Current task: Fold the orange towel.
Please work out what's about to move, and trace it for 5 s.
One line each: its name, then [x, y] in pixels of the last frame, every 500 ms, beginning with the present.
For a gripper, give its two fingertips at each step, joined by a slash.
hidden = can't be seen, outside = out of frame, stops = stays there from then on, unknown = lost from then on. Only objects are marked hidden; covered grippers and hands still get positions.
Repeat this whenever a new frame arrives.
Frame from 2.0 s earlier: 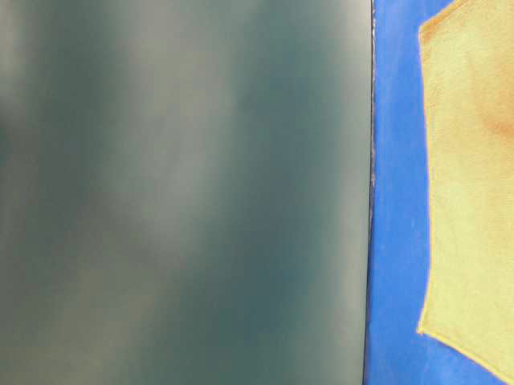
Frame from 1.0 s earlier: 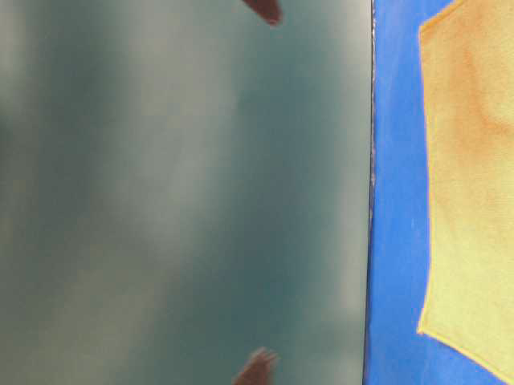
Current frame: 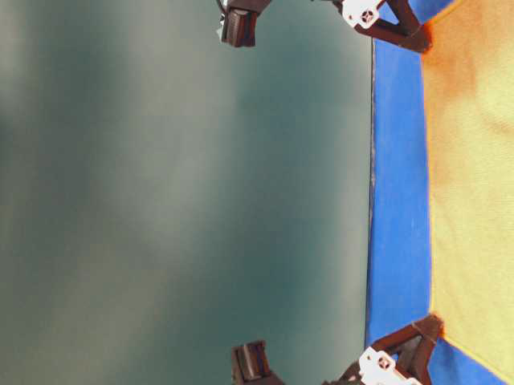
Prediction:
orange towel: [478, 184] [469, 183] [461, 182] [463, 180] [503, 177] [509, 160] [509, 160] [509, 160] [509, 160] [509, 160] [455, 179]
left gripper: [434, 317]/[441, 323] [418, 327]/[425, 334] [402, 338]/[409, 344] [389, 346]/[396, 353] outside outside outside [444, 374]/[448, 378] [499, 379]/[502, 383] [511, 381]/[512, 383] [409, 373]/[415, 380]
right gripper: [423, 51]/[430, 40] [406, 39]/[412, 30] [389, 27]/[395, 20] [375, 17]/[381, 11] outside outside outside outside outside outside outside

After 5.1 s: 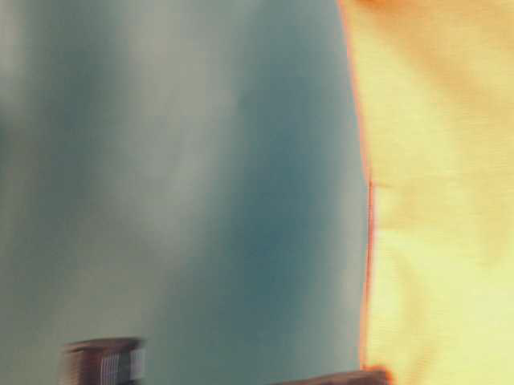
orange towel: [440, 184] [404, 186] [398, 166] [402, 141] [405, 116] [412, 54] [438, 27] [458, 59] [466, 109] [470, 139] [471, 150]
left gripper: [381, 371]/[387, 379] [317, 365]/[324, 375] [309, 282]/[318, 293] [316, 178]/[327, 191] [323, 74]/[337, 88] outside outside outside [508, 127]/[512, 180] [447, 166]/[453, 210] [333, 240]/[342, 265]
right gripper: outside outside outside outside [269, 151]/[275, 144] outside [333, 87]/[340, 80] [339, 109]/[345, 102] [349, 150]/[355, 143] [334, 145]/[341, 137] [298, 100]/[307, 93]

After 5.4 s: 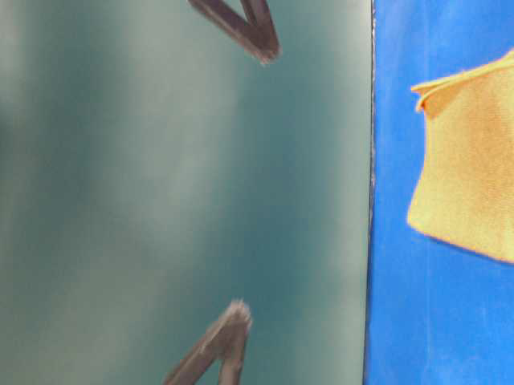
orange towel: [472, 160] [472, 160] [472, 160] [472, 160] [472, 160] [469, 160] [456, 158] [453, 151] [481, 143] [498, 140] [502, 140]
left gripper: [237, 303]/[247, 311] [251, 316]/[262, 324] [285, 257]/[296, 263] [390, 215]/[398, 221] [421, 215]/[428, 221] [414, 218]/[420, 224] [383, 221]/[390, 227] [390, 236]/[399, 243] [462, 257]/[473, 267] [504, 271]/[509, 296] outside
right gripper: [267, 63]/[278, 55] [285, 45]/[295, 37] [314, 74]/[321, 69] [401, 104]/[407, 98] [426, 105]/[432, 98] [424, 106]/[430, 99] [394, 105]/[400, 99] [385, 81]/[393, 73] [447, 34]/[457, 26] [497, 14]/[501, 6] outside

